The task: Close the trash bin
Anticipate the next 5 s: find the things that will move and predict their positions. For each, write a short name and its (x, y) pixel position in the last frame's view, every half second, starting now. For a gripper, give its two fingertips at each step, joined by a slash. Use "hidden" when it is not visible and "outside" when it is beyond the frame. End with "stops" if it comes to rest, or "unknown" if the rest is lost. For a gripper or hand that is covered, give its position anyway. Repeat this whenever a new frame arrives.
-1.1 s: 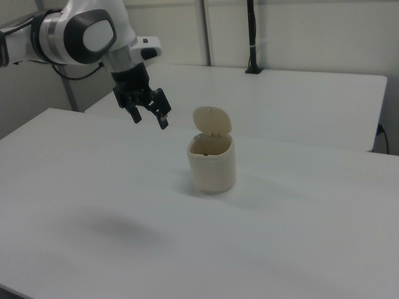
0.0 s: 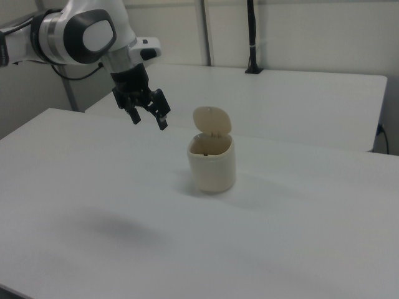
beige trash bin lid: (212, 121) (212, 121) (212, 121) (212, 121) (212, 121) (212, 121) (212, 121) (212, 122) (212, 122) (212, 129) (211, 136)
gripper: (164, 127)/(139, 122) (162, 127)/(138, 122) (162, 120)/(139, 113) (187, 105)/(176, 90) (207, 90)/(203, 74) (211, 92)/(211, 92) (217, 98)/(217, 97) (219, 101)/(219, 101) (218, 107)/(218, 107) (212, 116)/(212, 116) (205, 134)/(205, 133)

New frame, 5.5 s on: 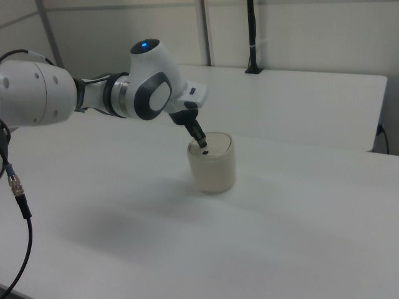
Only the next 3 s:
gripper: (204, 145)/(204, 145) (204, 145)/(204, 145) (204, 145)/(204, 145) (203, 135)/(203, 135) (178, 116)/(178, 116) (141, 115)/(131, 107) (146, 116)/(118, 109)

